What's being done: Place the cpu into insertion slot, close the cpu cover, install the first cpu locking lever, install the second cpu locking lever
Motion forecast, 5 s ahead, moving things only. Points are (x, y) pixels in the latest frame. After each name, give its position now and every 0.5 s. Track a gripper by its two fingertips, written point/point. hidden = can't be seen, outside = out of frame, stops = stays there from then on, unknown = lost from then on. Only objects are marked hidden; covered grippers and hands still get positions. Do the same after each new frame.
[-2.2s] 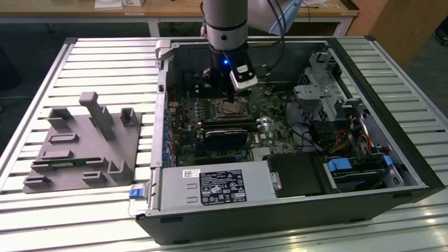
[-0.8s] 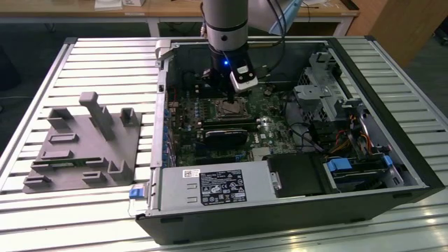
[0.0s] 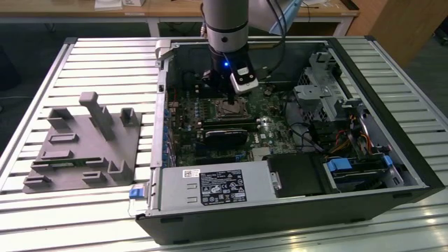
gripper: (232, 105)/(232, 105) (233, 106)/(232, 106) (233, 106)/(232, 106) (233, 105)/(233, 105) (233, 105)/(233, 105) (234, 107)/(234, 107) (234, 108)/(234, 108) (235, 110)/(235, 110) (235, 113)/(235, 113) (234, 116)/(233, 116) (231, 117)/(231, 117)

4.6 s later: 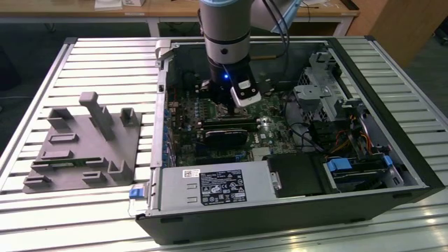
gripper: (233, 116)/(233, 116) (230, 117)/(230, 117) (229, 119)/(229, 119) (228, 120)/(228, 120) (227, 118)/(226, 118) (226, 119)/(226, 119) (225, 120)/(225, 120) (224, 121)/(224, 121) (222, 121)/(222, 121) stops

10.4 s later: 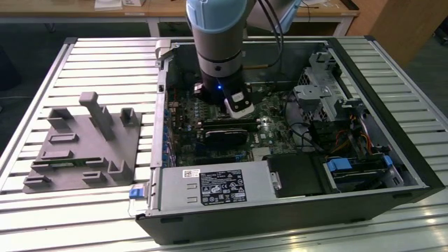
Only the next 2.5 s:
gripper: (225, 114)/(225, 114) (225, 109)/(225, 109) (226, 108)/(226, 108) (229, 107)/(228, 107) (232, 107)/(231, 107) (234, 107)/(234, 107)

